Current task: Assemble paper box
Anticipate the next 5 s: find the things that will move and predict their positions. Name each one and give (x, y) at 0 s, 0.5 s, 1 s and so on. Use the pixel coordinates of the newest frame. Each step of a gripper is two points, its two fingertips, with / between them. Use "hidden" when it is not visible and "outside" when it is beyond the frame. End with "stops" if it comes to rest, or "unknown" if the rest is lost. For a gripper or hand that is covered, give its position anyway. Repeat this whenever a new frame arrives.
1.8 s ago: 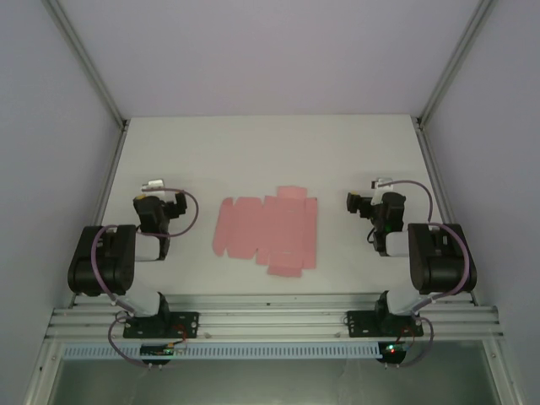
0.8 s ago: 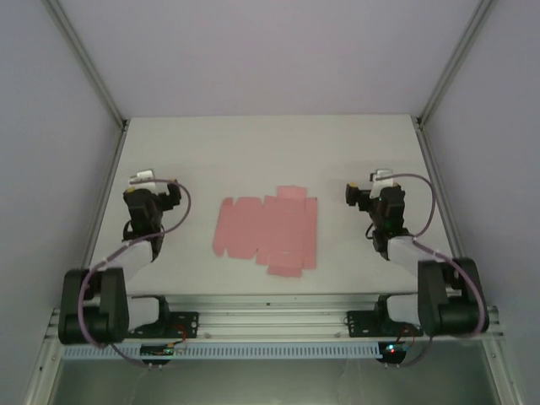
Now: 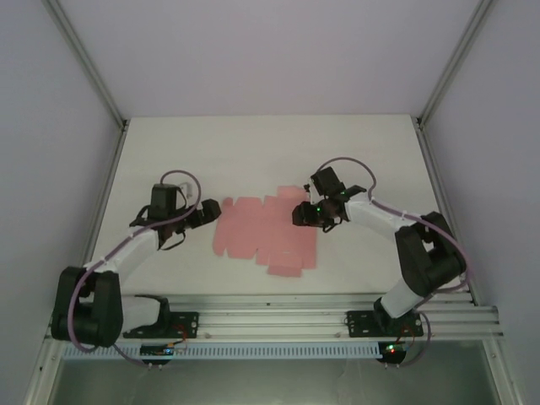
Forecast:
pink paper box: (270, 230) (271, 227) (271, 224) (272, 221) (271, 204) (269, 180) (274, 176) (274, 176) (274, 210) (274, 236) (271, 238)
robot's left gripper: (195, 215)/(217, 207) (212, 224)/(233, 217) (228, 220)/(241, 215) (241, 212)/(246, 211) (239, 199)/(239, 199) (232, 183)/(232, 183) (234, 183)/(234, 184) (231, 185)/(231, 185) (183, 208)/(209, 200) (182, 215)/(210, 206) (192, 208)/(219, 200)
robot's right gripper: (294, 219)/(305, 219) (305, 222)/(313, 224) (304, 220)/(311, 223) (304, 220)/(311, 222) (312, 202)/(333, 206) (324, 195)/(338, 196) (309, 195)/(318, 190) (316, 189)/(316, 189) (312, 217)/(313, 217) (299, 205)/(299, 205) (278, 199)/(278, 198)

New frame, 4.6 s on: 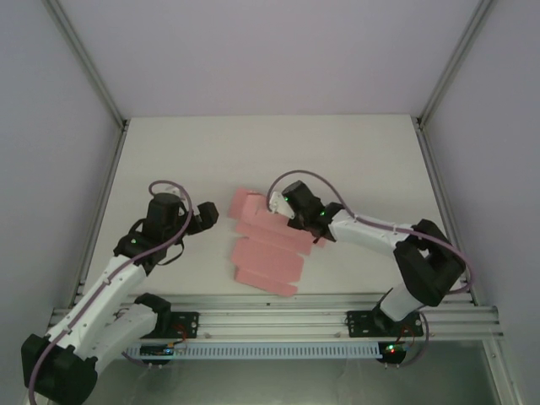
pink paper box: (274, 240) (270, 238) (267, 235) (267, 229) (262, 226) (264, 225) (265, 223) (263, 221) (262, 219) (262, 222) (267, 224)
robot's left gripper: (184, 215)/(211, 206) (195, 204)/(222, 197) (202, 198)/(229, 194) (217, 195)/(244, 195) (226, 184)/(255, 184) (220, 186)/(251, 185) (185, 200)/(212, 192) (202, 217)/(224, 208) (212, 210)/(231, 207) (224, 204)/(231, 204) (240, 206)/(240, 206)
robot's right gripper: (295, 204)/(295, 203) (277, 198)/(277, 198) (280, 196)/(280, 195) (282, 191)/(282, 191) (287, 192)/(287, 191) (288, 191)/(288, 191) (292, 190)/(292, 189) stops

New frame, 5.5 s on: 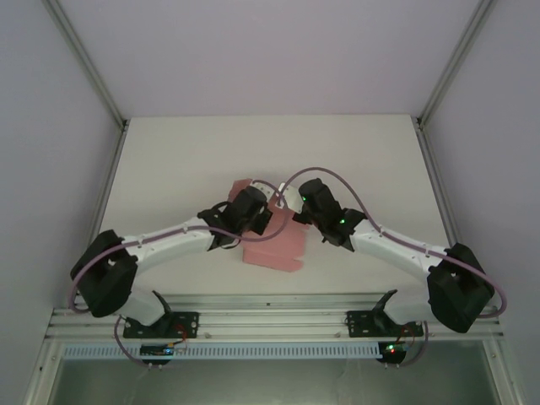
pink paper box: (272, 227) (271, 224) (272, 223) (275, 224) (277, 219) (276, 227) (278, 228) stops
robot's left gripper: (264, 206)/(264, 206) (241, 201)/(256, 206) (200, 198)/(229, 199) (188, 208)/(214, 199) (198, 202)/(222, 193) (198, 203)/(221, 194) (231, 207)/(244, 206) (243, 208)/(253, 209) (236, 209)/(246, 212) (250, 210)/(258, 213) (255, 205)/(262, 209)
robot's right gripper: (295, 193)/(296, 192) (294, 192)/(294, 192) (288, 191)/(288, 190) (285, 190)/(285, 190) (287, 185)/(287, 184) (285, 196)/(285, 196) (287, 195)/(287, 194) (288, 195)/(288, 195) (290, 195)/(290, 194) (290, 197)/(290, 196) (292, 198)/(292, 198)

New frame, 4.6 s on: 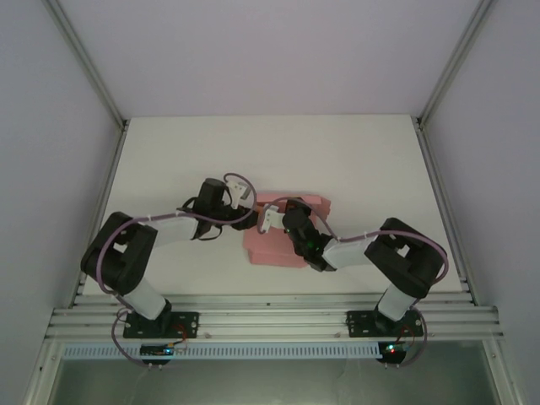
robot's left gripper: (251, 210)/(260, 213) (255, 204)/(262, 208) (260, 200)/(263, 202) (255, 199)/(257, 199) (250, 198)/(260, 201) (259, 203)/(259, 203) (252, 202)/(252, 202) stops
robot's right gripper: (290, 197)/(290, 197) (292, 198)/(293, 198) (292, 198)/(292, 198) (291, 197)/(291, 197) (293, 197)/(293, 196) (294, 197)/(294, 197) (294, 199)/(317, 176) (319, 200)/(349, 187) (309, 206)/(336, 193) (316, 194)/(343, 184) (296, 204)/(318, 193)

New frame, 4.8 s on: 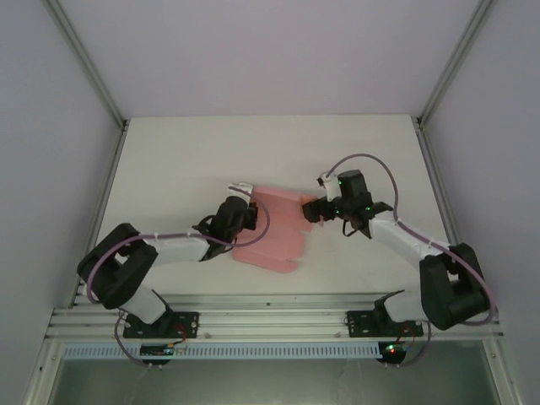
pink paper box: (274, 228) (276, 224) (277, 220) (277, 217) (277, 216) (275, 218) (275, 220) (278, 221) (276, 223) (272, 224) (270, 224)
robot's right gripper: (305, 205)/(326, 195) (294, 192)/(318, 184) (305, 192)/(332, 191) (308, 208)/(325, 215) (303, 201)/(306, 202) (292, 200)/(293, 201) (280, 204)/(291, 203) (340, 182)/(365, 189) (314, 198)/(340, 199) (293, 202)/(319, 198) (314, 203)/(340, 203)

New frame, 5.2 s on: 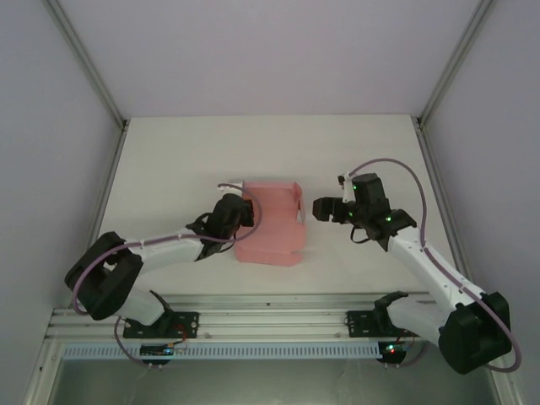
pink paper box: (271, 224) (270, 224) (269, 224) (278, 218) (282, 217) (276, 223) (262, 229) (247, 235) (257, 230) (262, 227) (262, 223)
robot's left gripper: (248, 198)/(248, 198) (249, 199)/(249, 199) (247, 200)/(247, 200) (249, 199)/(249, 199) (249, 195)/(250, 195) (246, 201)/(247, 201) (240, 195)/(241, 195) (250, 204)/(250, 205) (258, 202)/(258, 203) (263, 194)/(265, 206) (262, 160)/(275, 189)
robot's right gripper: (315, 204)/(337, 203) (297, 201)/(312, 197) (280, 202)/(294, 197) (298, 190)/(299, 189) (302, 184)/(304, 184) (291, 195)/(298, 194) (293, 193)/(321, 187) (332, 204)/(361, 210) (335, 213)/(364, 220) (335, 218)/(363, 225) (324, 212)/(351, 214)

